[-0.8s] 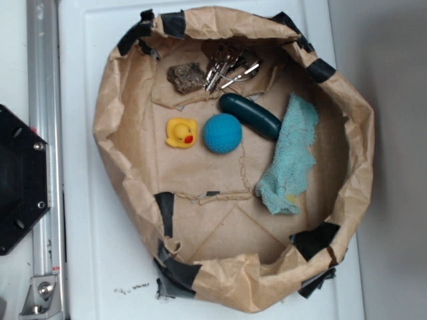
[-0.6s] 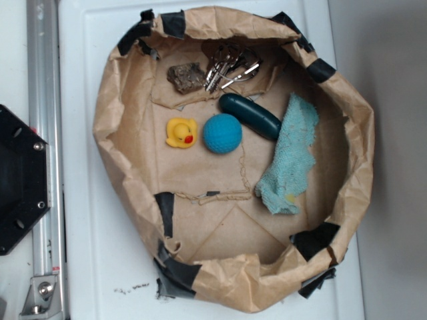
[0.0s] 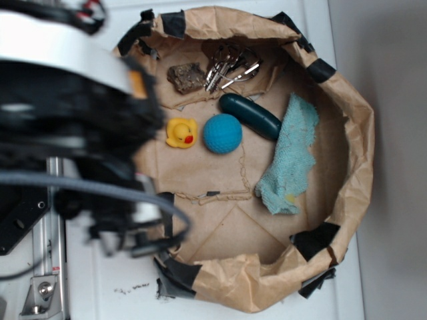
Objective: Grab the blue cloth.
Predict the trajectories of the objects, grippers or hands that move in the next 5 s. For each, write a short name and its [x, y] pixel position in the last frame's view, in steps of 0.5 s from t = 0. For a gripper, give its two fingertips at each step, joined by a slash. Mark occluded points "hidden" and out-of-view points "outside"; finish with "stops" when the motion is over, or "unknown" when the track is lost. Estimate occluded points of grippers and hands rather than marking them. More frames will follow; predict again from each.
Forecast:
light blue cloth: [290, 157] [290, 157] [290, 157] [290, 159] [277, 162] [259, 167] [255, 171] [255, 171] [256, 171] [256, 170] [255, 167]
blue ball: [222, 133] hidden [222, 133] hidden hidden [217, 139] [219, 136] [219, 135] hidden hidden [227, 146]
robot's right gripper: [114, 98]/[138, 185] [238, 122]/[262, 192] [259, 132]/[293, 184] [281, 138]/[316, 185] [279, 155]/[302, 190] [245, 140]/[253, 162] [253, 123]/[260, 150] [247, 131]/[260, 185] [260, 135]/[277, 190] [263, 141]/[279, 184] [262, 147]/[270, 169]

